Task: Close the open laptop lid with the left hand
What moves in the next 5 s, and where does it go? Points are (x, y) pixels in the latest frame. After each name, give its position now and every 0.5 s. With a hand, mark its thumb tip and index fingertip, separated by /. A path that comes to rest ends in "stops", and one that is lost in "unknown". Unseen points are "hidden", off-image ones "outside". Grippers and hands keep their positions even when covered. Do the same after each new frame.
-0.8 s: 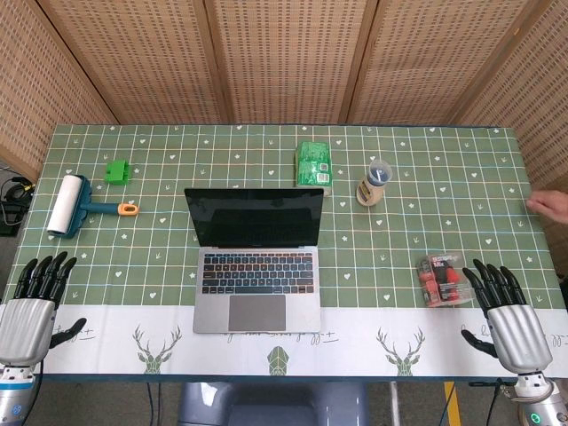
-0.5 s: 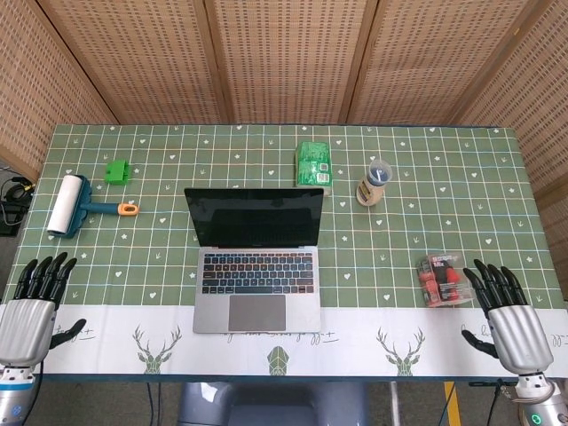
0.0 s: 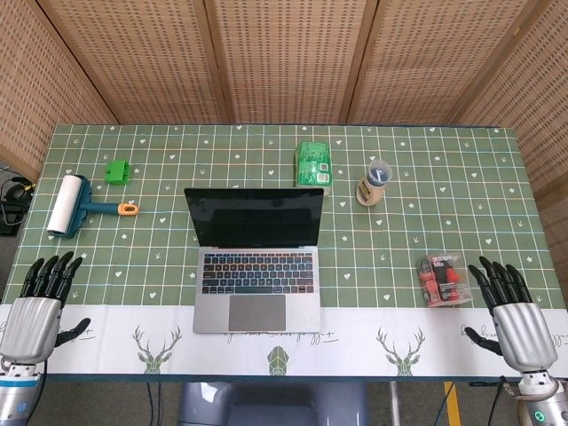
silver laptop: (256, 260) (256, 260) (256, 260) (256, 260) (256, 260) (256, 265) (257, 276) (257, 286) stops
left robot hand: (89, 320)/(82, 258) (115, 265)/(126, 224) (165, 231)/(186, 189) (209, 203)/(237, 163) (228, 199)/(252, 174) (234, 209)/(251, 193) (245, 225)/(257, 218) (251, 258)/(263, 256) (251, 289)/(265, 288) (249, 307)/(263, 304) (244, 313)/(258, 309)
right robot hand: (466, 329)/(470, 266) (476, 323)/(485, 259) (484, 318)/(497, 254) (492, 314)/(508, 250) (495, 312)/(513, 248) (496, 312)/(514, 248) (495, 313)/(514, 248) (495, 314)/(514, 249) stops

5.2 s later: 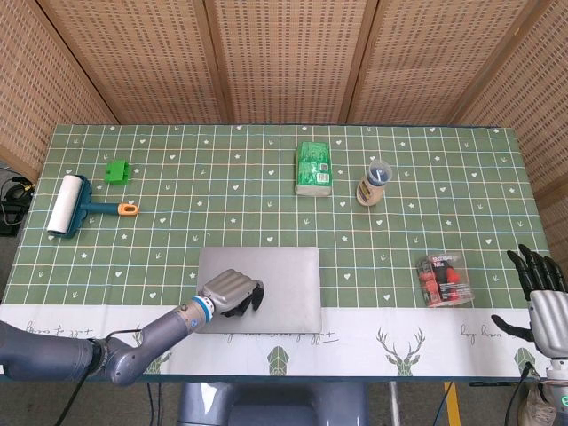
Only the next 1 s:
left robot hand: (241, 313)/(256, 310) (237, 303)/(260, 271) (148, 294)/(155, 244)
right robot hand: (493, 317)/(509, 252) (490, 317)/(506, 252) (481, 318)/(494, 254)

